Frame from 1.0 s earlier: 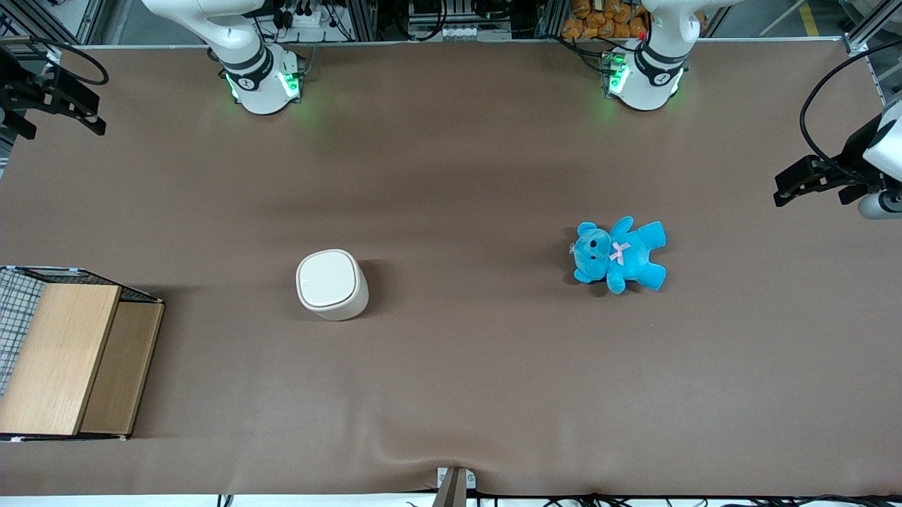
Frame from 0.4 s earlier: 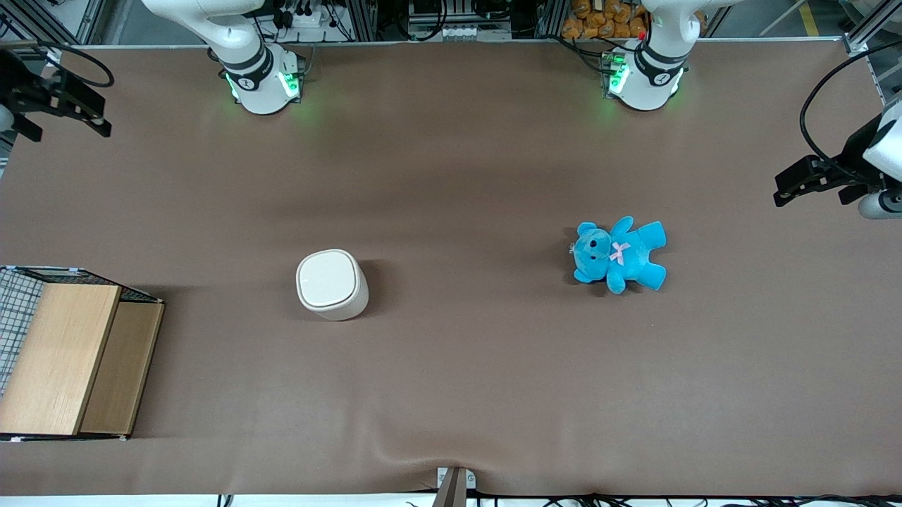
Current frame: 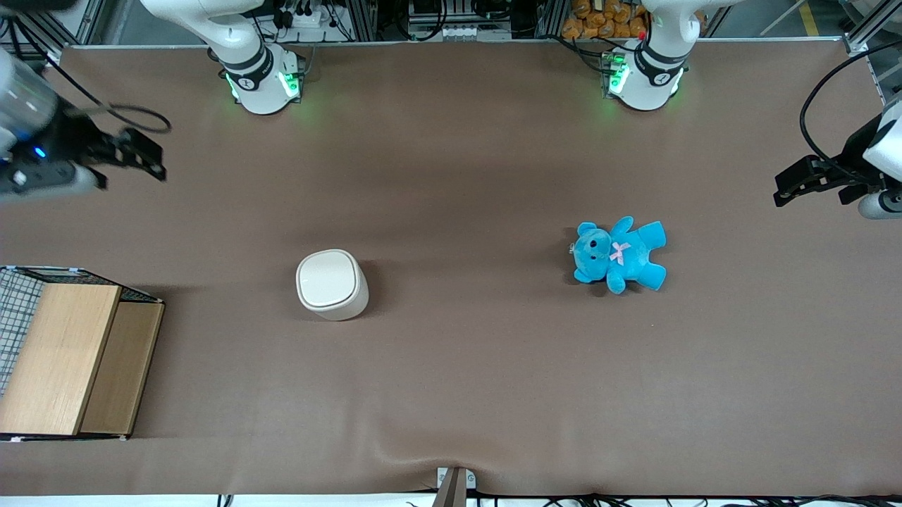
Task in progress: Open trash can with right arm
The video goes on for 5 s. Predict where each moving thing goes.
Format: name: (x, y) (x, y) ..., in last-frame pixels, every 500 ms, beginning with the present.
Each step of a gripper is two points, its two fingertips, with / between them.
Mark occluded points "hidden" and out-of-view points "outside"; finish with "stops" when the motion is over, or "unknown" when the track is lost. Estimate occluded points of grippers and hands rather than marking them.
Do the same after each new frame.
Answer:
gripper: (109, 185)/(164, 176) (188, 230)/(206, 228) (229, 254)/(230, 254) (264, 277)/(265, 277) (288, 288)/(289, 288) (300, 283)/(301, 283) (302, 285)/(303, 285) (300, 285)/(303, 284) (218, 267)/(259, 265) (73, 207)/(134, 211) (30, 168)/(91, 172)

